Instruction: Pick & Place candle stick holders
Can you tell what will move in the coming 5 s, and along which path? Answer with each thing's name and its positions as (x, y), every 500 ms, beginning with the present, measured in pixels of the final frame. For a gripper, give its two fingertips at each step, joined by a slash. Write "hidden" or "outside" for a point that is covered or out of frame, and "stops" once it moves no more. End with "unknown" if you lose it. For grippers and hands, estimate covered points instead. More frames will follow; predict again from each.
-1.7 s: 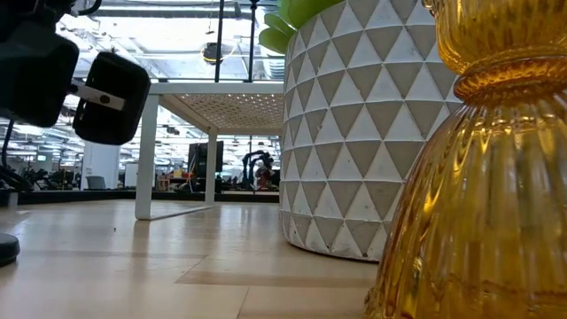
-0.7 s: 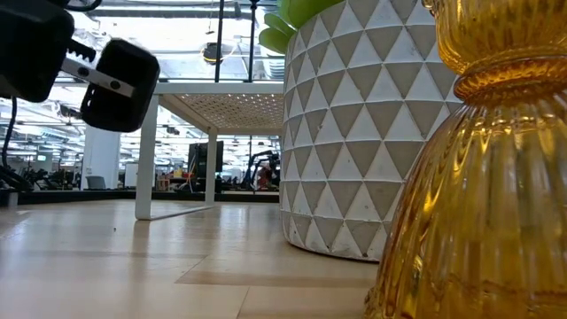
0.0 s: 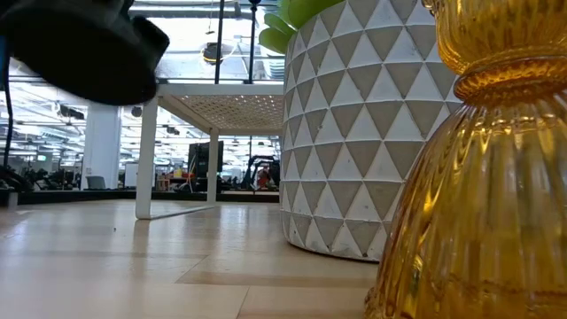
black metal candlestick holder: (78, 43) (135, 28) (192, 13) (231, 5) (240, 8) (240, 10) (241, 18) (247, 23) (267, 32) (270, 31) (276, 32)
robot's right gripper: (447, 84)/(447, 84) (449, 70)/(449, 70) (462, 4)/(462, 4) outside outside outside outside outside outside outside outside

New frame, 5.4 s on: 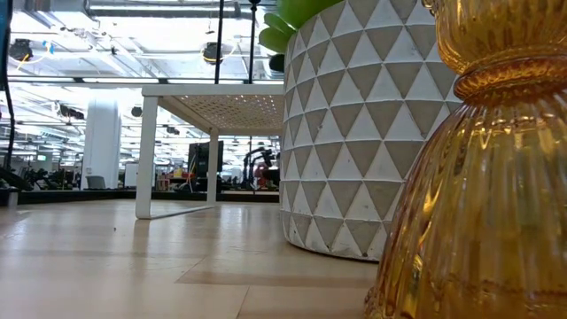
black metal candlestick holder: (285, 40) (283, 49) (283, 43) (269, 40) stops
robot's right gripper: outside outside (268, 8)/(268, 8) (254, 12)/(254, 12) (255, 16)/(254, 19) (269, 9)/(265, 25) outside/(356, 15) (500, 6)/(492, 19) outside outside outside

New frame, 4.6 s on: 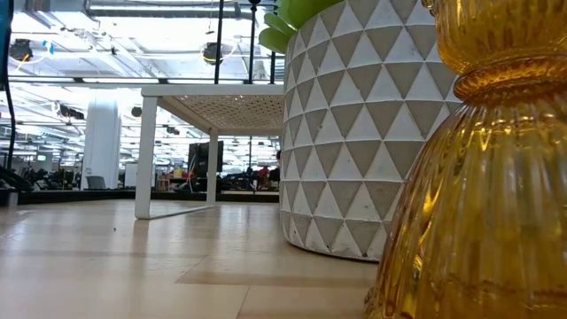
robot's right gripper: outside outside outside outside outside outside outside outside outside (377, 33)/(376, 34) (340, 70)/(340, 71)

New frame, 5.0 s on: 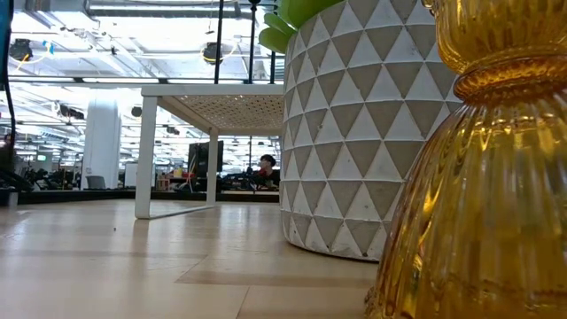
robot's right gripper: (340, 70)/(340, 71) (336, 85)/(336, 85) (337, 82)/(336, 87) (336, 71)/(335, 81) (339, 13)/(336, 25) outside outside outside outside outside outside

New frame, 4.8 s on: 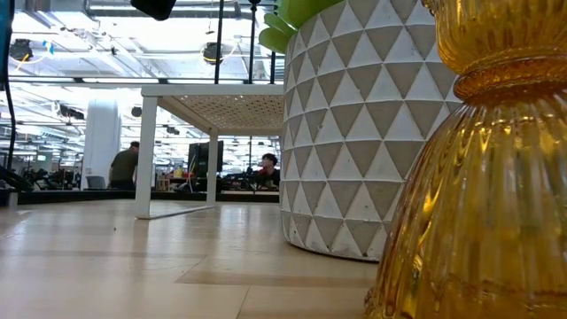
amber glass candlestick holder: (501, 168) (501, 168) (501, 168) (501, 168) (501, 168) (501, 168) (501, 168) (501, 168) (506, 169) (511, 170) (514, 170)
triangle-patterned pot with succulent: (394, 122) (394, 122) (394, 122) (394, 122) (394, 122) (394, 122) (394, 122) (394, 122) (401, 123) (407, 124) (411, 124)

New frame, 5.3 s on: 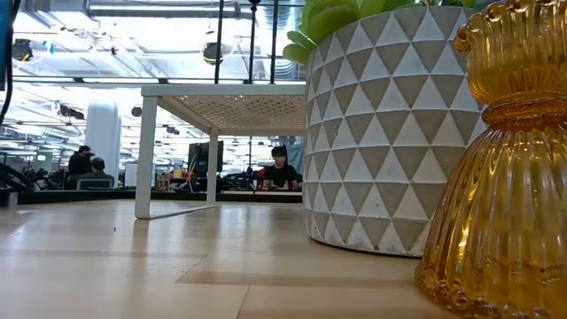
amber glass candlestick holder: (514, 170) (514, 170) (514, 170) (522, 176) (537, 185) (551, 195) (551, 195) hidden hidden hidden hidden
triangle-patterned pot with succulent: (411, 124) (411, 124) (411, 124) (415, 125) (420, 126) (426, 127) stops

